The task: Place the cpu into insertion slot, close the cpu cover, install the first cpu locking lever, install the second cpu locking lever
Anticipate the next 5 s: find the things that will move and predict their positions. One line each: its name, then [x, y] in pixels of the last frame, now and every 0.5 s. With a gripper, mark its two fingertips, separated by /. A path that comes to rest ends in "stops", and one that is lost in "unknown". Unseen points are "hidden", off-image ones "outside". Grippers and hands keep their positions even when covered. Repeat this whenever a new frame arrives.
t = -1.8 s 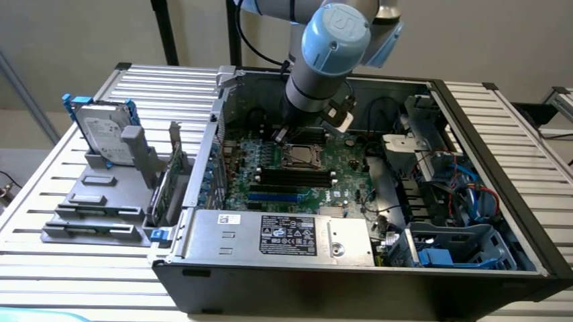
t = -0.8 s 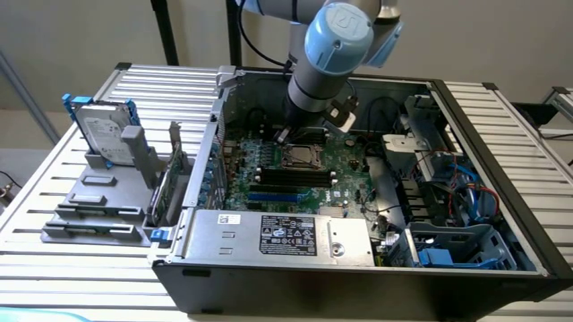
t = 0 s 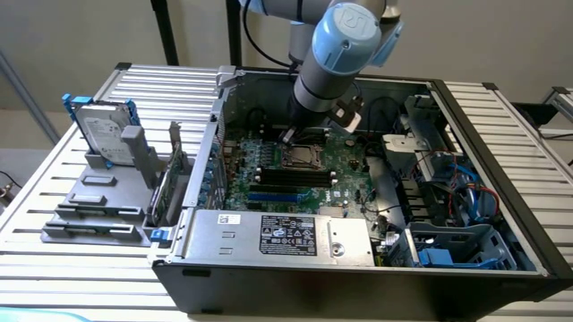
gripper: [291, 140]/[292, 140] [292, 141]/[292, 140] [292, 140]/[293, 140] [292, 140]/[293, 140] [293, 140]/[294, 140] [295, 141]/[295, 141] [297, 142]/[297, 142] [298, 143]/[298, 143] [299, 144]/[299, 144] stops

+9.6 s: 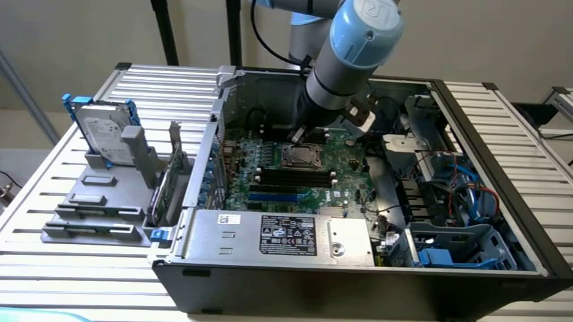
gripper: [299, 140]/[299, 140] [300, 142]/[300, 142] [300, 145]/[300, 145] [298, 147]/[298, 147] [297, 149]/[298, 149] [297, 151]/[297, 151] [295, 153]/[295, 153] [291, 154]/[292, 153] [288, 154]/[288, 153] stops

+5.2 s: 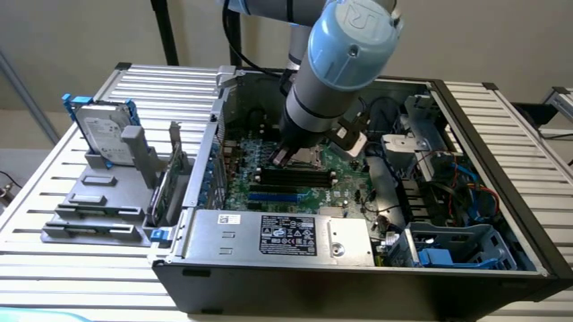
gripper: [285, 157]/[286, 156] [283, 159]/[283, 158] [282, 160]/[282, 160] [280, 161]/[280, 161] stops

